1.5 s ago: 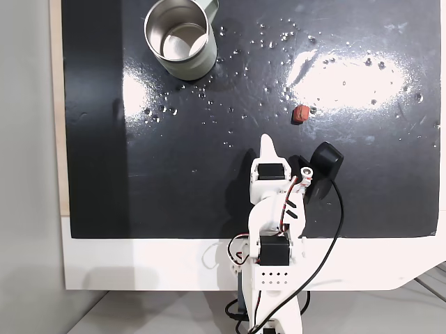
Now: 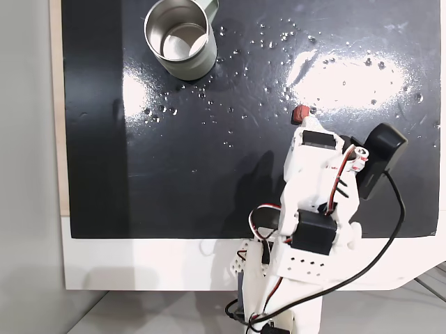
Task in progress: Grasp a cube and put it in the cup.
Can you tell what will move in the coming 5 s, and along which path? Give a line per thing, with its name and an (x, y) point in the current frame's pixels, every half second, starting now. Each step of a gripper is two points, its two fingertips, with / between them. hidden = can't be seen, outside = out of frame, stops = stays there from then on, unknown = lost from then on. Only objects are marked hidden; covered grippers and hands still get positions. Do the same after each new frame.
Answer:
small red cube: (300, 114) hidden hidden hidden hidden (300, 114) (300, 114) hidden hidden hidden (285, 99)
white robot gripper: (308, 116)/(307, 120) (310, 105)/(309, 111) (311, 101)/(307, 119) (310, 99)/(305, 126) (310, 95)/(303, 126) (309, 90)/(302, 125) (308, 87)/(301, 124) (305, 86)/(299, 123) (300, 95)/(296, 121) (295, 103)/(292, 117) (288, 92)/(285, 108)

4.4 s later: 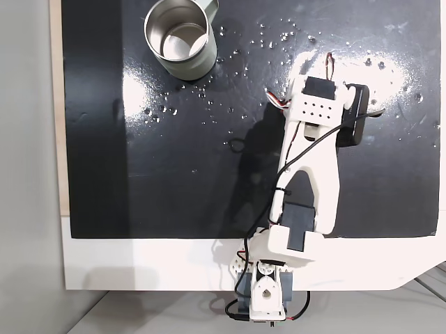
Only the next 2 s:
small red cube: hidden (289, 102) (272, 88) hidden hidden
white robot gripper: (295, 104)/(293, 119) (291, 95)/(289, 111) (274, 79)/(272, 96) (225, 63)/(228, 79) (177, 47)/(183, 61)

